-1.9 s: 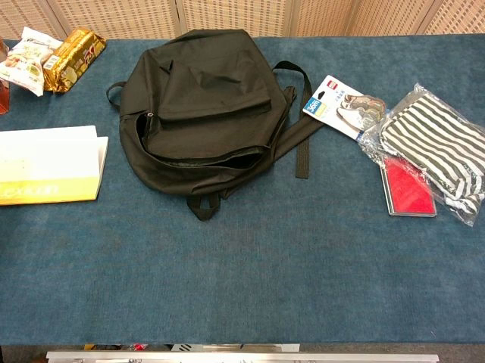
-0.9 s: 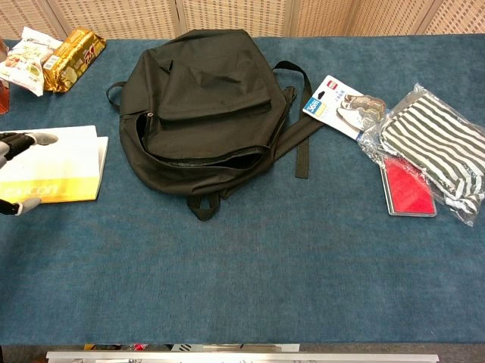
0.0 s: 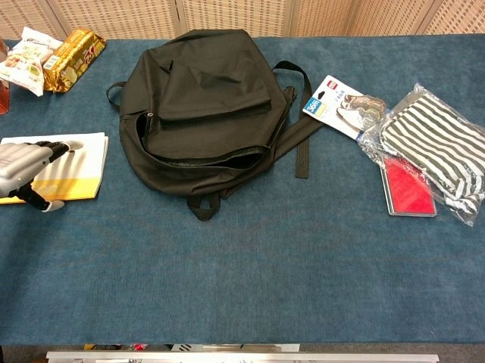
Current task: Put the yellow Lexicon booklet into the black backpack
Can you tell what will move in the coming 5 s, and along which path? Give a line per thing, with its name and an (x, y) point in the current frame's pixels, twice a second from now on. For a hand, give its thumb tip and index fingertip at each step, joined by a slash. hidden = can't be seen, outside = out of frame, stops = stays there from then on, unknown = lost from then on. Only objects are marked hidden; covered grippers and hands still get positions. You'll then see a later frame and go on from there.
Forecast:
yellow and white Lexicon booklet: (48, 168) (50, 169) (48, 156) (42, 144) (35, 135) (23, 134) (30, 137) (45, 136) (50, 132) stops
left robot hand: (62, 204)/(81, 145) (66, 202)/(83, 147) (67, 177)/(78, 146) (56, 159)/(63, 144) (40, 149)/(42, 138) (24, 134)/(23, 123) (19, 125)/(20, 113) (24, 124)/(26, 112) (25, 123)/(28, 110) (21, 121)/(23, 108) (18, 120)/(20, 107)
right robot hand: outside outside outside outside outside outside (446, 166)/(423, 96) (375, 163)/(349, 103) (294, 159)/(271, 121) (251, 160)/(233, 129) (235, 163)/(219, 136)

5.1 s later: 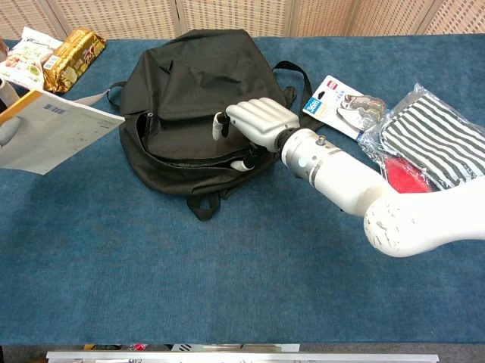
yellow and white Lexicon booklet: (48, 130) (44, 126) (56, 110) (95, 97) (133, 91) (165, 98) (178, 102) (184, 108) (191, 115) (202, 118) (204, 119)
black backpack: (203, 115) (203, 115) (203, 114) (200, 111) (197, 106) (195, 103) (195, 101) stops
left robot hand: (17, 119)/(19, 107) (12, 115)/(13, 101) (17, 101)/(17, 88) (60, 86)/(60, 71) (99, 81)/(99, 65) (138, 89)/(140, 74) (152, 95)/(154, 81) (163, 104)/(166, 91) (171, 114)/(174, 102) (191, 121)/(193, 111) (191, 124)/(194, 113)
right robot hand: (232, 164)/(216, 138) (224, 119)/(219, 108) (214, 74)/(214, 60) (184, 58)/(186, 44) (177, 36)/(181, 23) (181, 20)/(187, 7) (182, 16)/(188, 3) (180, 14)/(186, 1) (179, 11)/(185, 0) stops

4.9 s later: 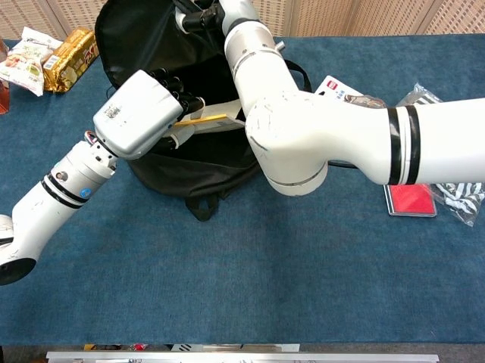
yellow and white Lexicon booklet: (205, 123) (201, 105) (208, 93) (208, 99) (208, 103) (201, 111) (196, 123) (194, 126) (192, 126) stops
black backpack: (193, 99) (192, 100) (190, 100) (190, 100) (189, 100) (189, 100) (189, 100) (190, 100) (191, 100) (200, 113) (202, 116)
left robot hand: (192, 128)/(196, 118) (185, 109)/(187, 95) (199, 101)/(200, 90) (198, 114)/(200, 104) (203, 123)/(205, 111) (194, 130)/(198, 115) (182, 139)/(197, 98) (147, 147)/(166, 87) (103, 157)/(119, 90) (85, 156)/(98, 87) (72, 147)/(81, 79)
right robot hand: (177, 9)/(183, 0) (177, 7)/(183, 0) (175, 6)/(181, 0) (174, 5)/(180, 0) (173, 5)/(179, 0) (175, 5)/(181, 0) (178, 4)/(184, 0) (181, 8)/(186, 0) (166, 44)/(174, 6) (173, 53)/(172, 2) (250, 47)/(242, 9)

